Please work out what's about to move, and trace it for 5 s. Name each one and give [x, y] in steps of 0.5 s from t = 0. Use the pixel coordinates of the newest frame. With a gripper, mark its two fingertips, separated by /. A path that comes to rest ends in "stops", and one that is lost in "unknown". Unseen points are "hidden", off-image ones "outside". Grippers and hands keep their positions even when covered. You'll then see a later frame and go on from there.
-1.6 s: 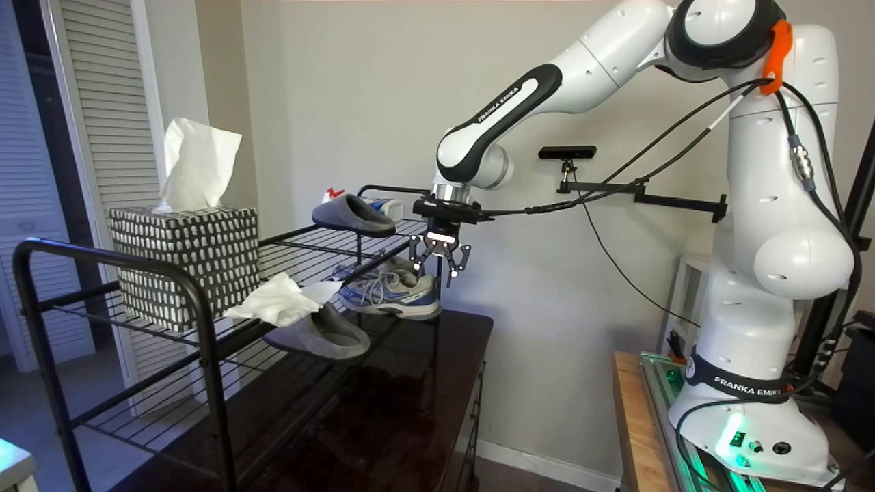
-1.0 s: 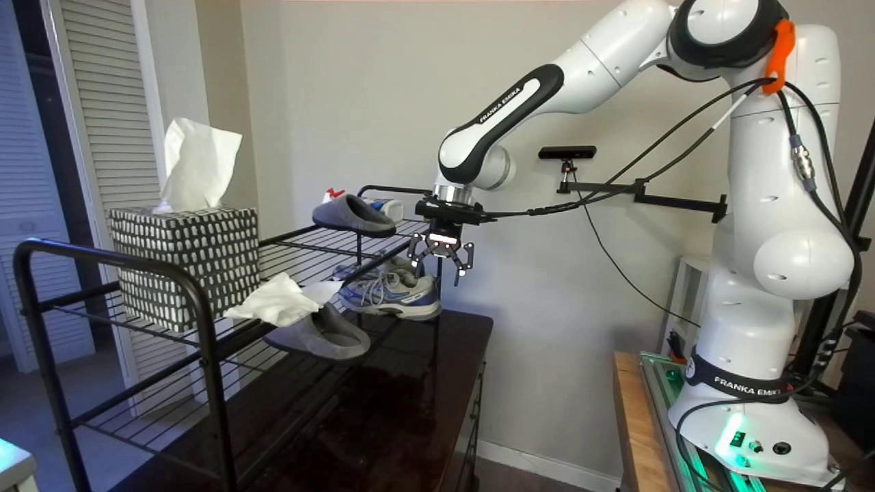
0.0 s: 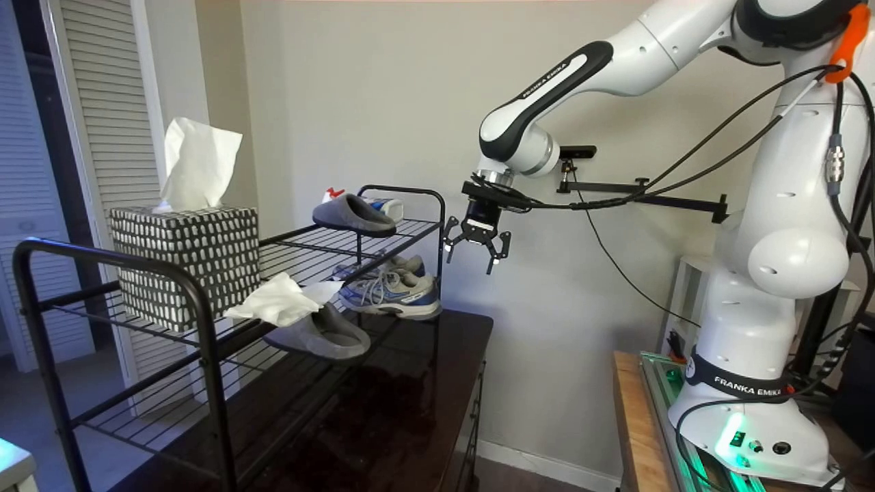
gripper: [486, 275]/[450, 265] [547, 296]/[508, 296] [510, 313]/[473, 304] [503, 318]/[468, 308] [489, 321]/[459, 306] [483, 325]/[459, 309] [484, 334]/[460, 318] [463, 319]/[450, 305] [459, 323]/[443, 311] [444, 309]/[434, 298] [437, 312]/[431, 301]

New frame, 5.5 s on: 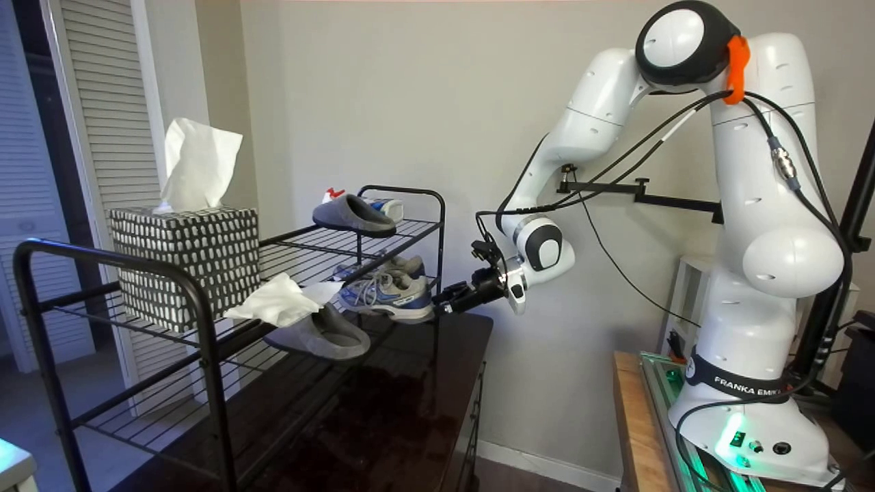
blue and white sneaker: [386, 297] [385, 297] [384, 297] [381, 297] [379, 297] [378, 297] [374, 294] [366, 288] stops
gripper: [435, 315]/[430, 306] [433, 311]/[430, 302] [424, 308]/[422, 300] [413, 302]/[414, 295] [409, 296]/[412, 290] [411, 296]/[414, 288] [406, 301]/[406, 294] [392, 287]/[394, 281] [393, 280]/[398, 275] [402, 287]/[408, 281] [402, 297]/[410, 288]

